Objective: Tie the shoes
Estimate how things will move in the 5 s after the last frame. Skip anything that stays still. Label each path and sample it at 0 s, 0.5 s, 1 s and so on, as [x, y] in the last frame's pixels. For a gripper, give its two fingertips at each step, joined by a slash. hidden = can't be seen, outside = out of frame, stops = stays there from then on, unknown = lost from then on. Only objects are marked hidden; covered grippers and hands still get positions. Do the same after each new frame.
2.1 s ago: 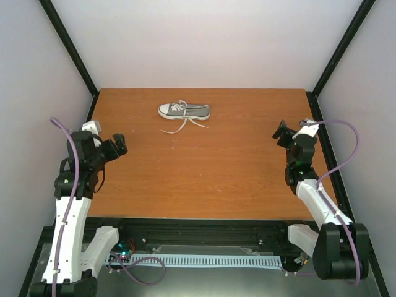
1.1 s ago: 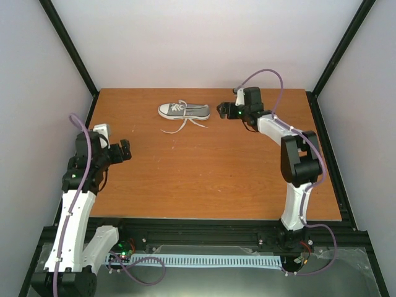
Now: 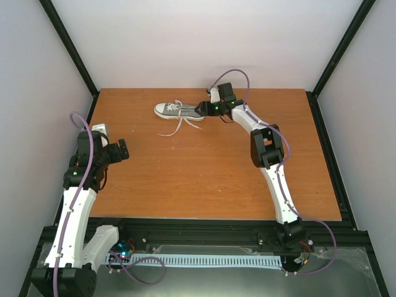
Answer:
grey sneaker with white laces: [180, 111] [185, 111] [230, 79] [230, 77] [212, 97] [214, 156] [214, 164] stops
robot's left gripper: [98, 149]/[123, 143] [97, 149]/[122, 143] [97, 150]/[122, 144] [100, 149]/[125, 144] [100, 150]/[125, 144] [102, 150]/[126, 143] [135, 168]/[153, 158] [159, 170]/[176, 162] [153, 170]/[172, 162] [178, 164]/[196, 160] [201, 152]/[217, 149]
robot's right gripper: [194, 111]/[204, 111] [201, 110]/[201, 110] [254, 74]/[255, 74] [252, 87]/[253, 87] [228, 102]/[228, 103] [228, 160]/[229, 160] [227, 160]/[250, 165] [223, 130]/[239, 134] [221, 126]/[230, 126] [234, 135]/[234, 135] [253, 156]/[253, 156]

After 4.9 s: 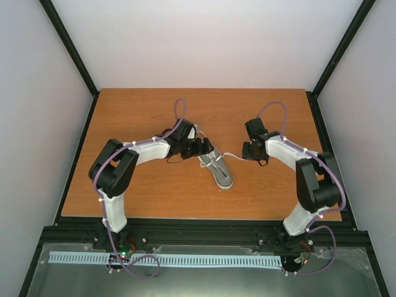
grey sneaker with white laces: [215, 165] [215, 173] [215, 173] [215, 173] [215, 173] [215, 173] [212, 172] [208, 171] [212, 171] stops
robot's left gripper: [198, 154]/[214, 149] [217, 159]/[234, 160] [221, 141]/[234, 143] [224, 150]/[231, 152] [208, 141]/[208, 141] [177, 142]/[178, 142] [176, 147]/[176, 147] [170, 155]/[170, 155] [168, 156]/[168, 156] [168, 152]/[168, 152] [173, 139]/[174, 139]
robot's right gripper: [251, 155]/[252, 155] [259, 151]/[259, 151] [259, 158]/[260, 158] [260, 160]/[260, 160] [257, 154]/[257, 155] [243, 161]/[244, 161] [232, 167]/[233, 168] [222, 161]/[223, 161] [207, 152]/[207, 152] [238, 147]/[238, 147] [252, 157]/[253, 157]

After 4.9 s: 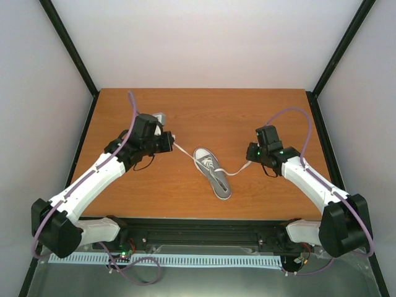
robot's left gripper: [172, 139]/[172, 139] [166, 134]/[166, 134] [171, 137]/[171, 137] [196, 146]/[196, 147] [203, 154]/[203, 154] [202, 154]/[202, 155] [202, 152]/[211, 162] [210, 157]/[215, 162] [210, 158]/[210, 158] [206, 158]/[206, 158] [206, 161]/[206, 161]
robot's right gripper: [253, 152]/[254, 152] [252, 157]/[253, 157] [250, 157]/[254, 158] [224, 142]/[236, 140] [208, 156]/[213, 147] [206, 154]/[206, 154] [212, 143]/[213, 143] [214, 142]/[214, 141] [216, 135]/[217, 135] [220, 130]/[237, 130] [237, 156]/[251, 159]

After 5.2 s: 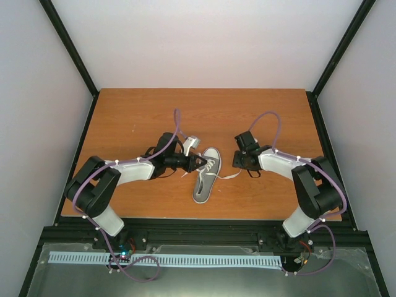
robot's left gripper: [206, 162]/[207, 162] [209, 166]/[211, 167] [215, 165]/[218, 168] [218, 164]/[222, 168] [221, 161]/[226, 166] [223, 163]/[229, 170] [228, 166]/[232, 173] [228, 170]/[228, 170] [216, 166]/[216, 166] stops
robot's right gripper: [236, 161]/[247, 163] [239, 162]/[239, 162] [231, 138]/[231, 139] [226, 133]/[226, 133] [223, 132]/[223, 132] [224, 131]/[224, 131] [223, 131]/[223, 131] [219, 133]/[219, 133] [212, 134]/[214, 134] [220, 140]/[230, 140] [215, 162]/[222, 158]

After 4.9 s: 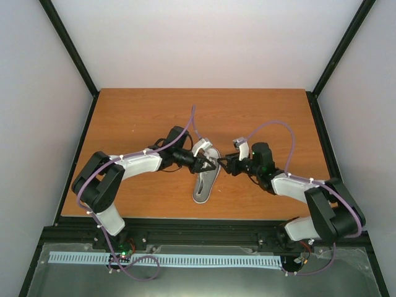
robot's right gripper: [218, 160]/[225, 157] [208, 163]/[215, 157] [204, 164]/[210, 157] [203, 164]/[210, 156] [202, 165]/[209, 157] [201, 162]/[204, 157] [210, 161]/[210, 161] [226, 158]/[226, 158] [235, 155]/[239, 154] [236, 172]/[238, 172] [219, 158]/[231, 155]

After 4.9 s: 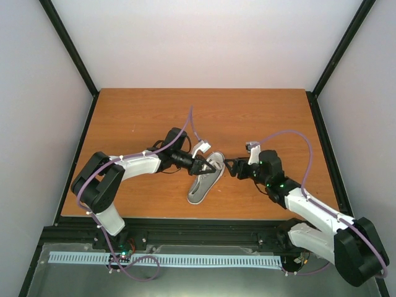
robot's right gripper: [225, 161]/[237, 159] [207, 161]/[216, 154] [199, 170]/[206, 162] [196, 173]/[204, 164] [216, 173]/[227, 166] [215, 174]/[221, 170] [216, 170]/[217, 170] [219, 182]/[219, 181] [223, 176]/[236, 174] [221, 170]/[232, 168] [221, 161]/[229, 164]

